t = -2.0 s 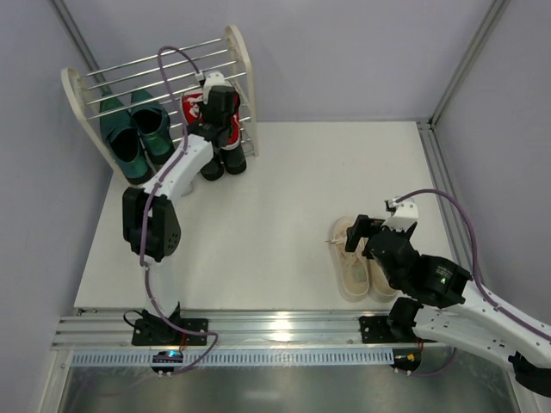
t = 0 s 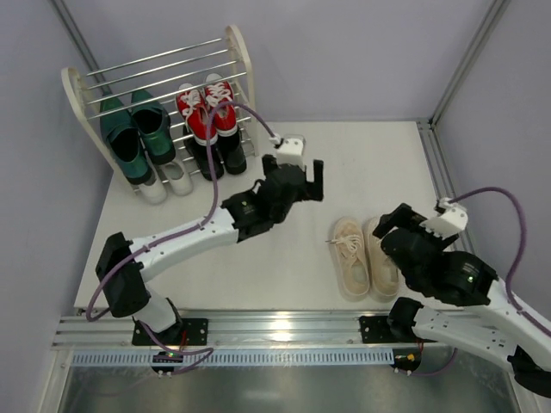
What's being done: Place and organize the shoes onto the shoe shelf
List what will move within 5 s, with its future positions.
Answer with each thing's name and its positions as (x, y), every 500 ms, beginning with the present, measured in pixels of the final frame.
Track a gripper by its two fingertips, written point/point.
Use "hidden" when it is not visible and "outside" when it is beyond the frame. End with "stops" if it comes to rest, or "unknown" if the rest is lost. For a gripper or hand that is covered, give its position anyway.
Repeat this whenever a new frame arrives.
beige sneaker: (350, 258) (350, 258) (350, 258) (351, 258) (325, 248) (268, 240) (251, 243) (250, 243) (248, 241) (245, 235) (236, 184)
beige sneaker: (382, 258) (382, 258) (382, 258) (381, 258) (349, 260) (297, 246) (283, 243) (283, 242) (282, 239) (278, 232) (274, 187)
robot's left gripper: (295, 179)/(327, 184) (345, 243)/(375, 249) (362, 271)/(391, 277) (368, 266)/(377, 268) (341, 260)/(341, 260) (268, 246)/(268, 246) (251, 245)/(270, 247) (259, 242)/(279, 243) (268, 243)/(268, 243) (259, 238)/(260, 238) (257, 193)/(257, 193)
robot's right gripper: (388, 214)/(419, 233) (434, 205)/(458, 230) (429, 209)/(458, 232) (427, 214)/(459, 235) (419, 215)/(453, 232) (348, 224)/(383, 224) (331, 234)/(365, 231) (341, 238)/(373, 238) (337, 240)/(369, 239) stops

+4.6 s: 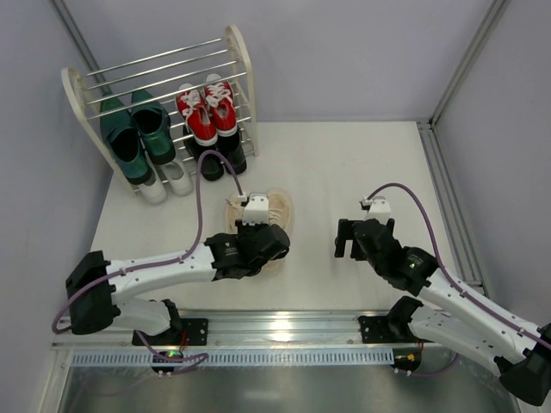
beige sneaker: (244, 233) (233, 165) (148, 75) (141, 67) (145, 74) stops
beige sneaker: (276, 230) (273, 170) (194, 65) (183, 59) (181, 63) stops
robot's left gripper: (258, 232)/(258, 232) (251, 170)/(251, 170) (181, 75)/(182, 75) (166, 59)/(167, 59) (150, 54)/(172, 47) (137, 34)/(179, 20) (184, 178)/(184, 178) (172, 207)/(172, 207) (157, 208)/(157, 208) (148, 206)/(149, 205) (143, 193)/(143, 192)
robot's right gripper: (337, 240)/(368, 240) (337, 239)/(368, 238) (332, 237)/(362, 234) (319, 227)/(349, 223) (317, 225)/(347, 220) (315, 226)/(344, 221) (327, 233)/(334, 232) (329, 236)/(331, 236) stops

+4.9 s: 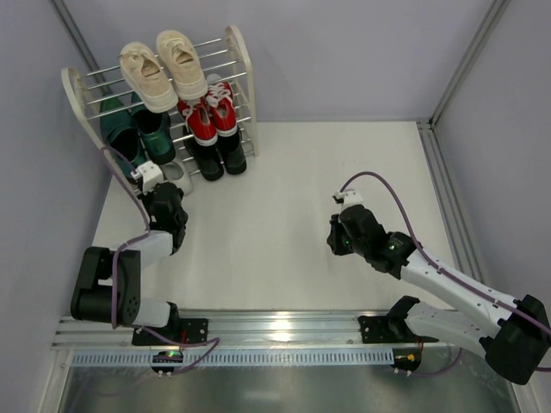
green loafer: (123, 139) (122, 136) (120, 129) (120, 127) (117, 125) (117, 126) (116, 123) stops
robot's left gripper: (143, 192)/(143, 192) (136, 182)/(136, 182) (127, 158)/(127, 158) (123, 149)/(123, 149) (122, 154)/(122, 154) (130, 169)/(130, 169) (127, 170)/(127, 170) (115, 162)/(115, 162) (120, 166)/(120, 166) (118, 181)/(121, 178) (148, 189)/(148, 189)

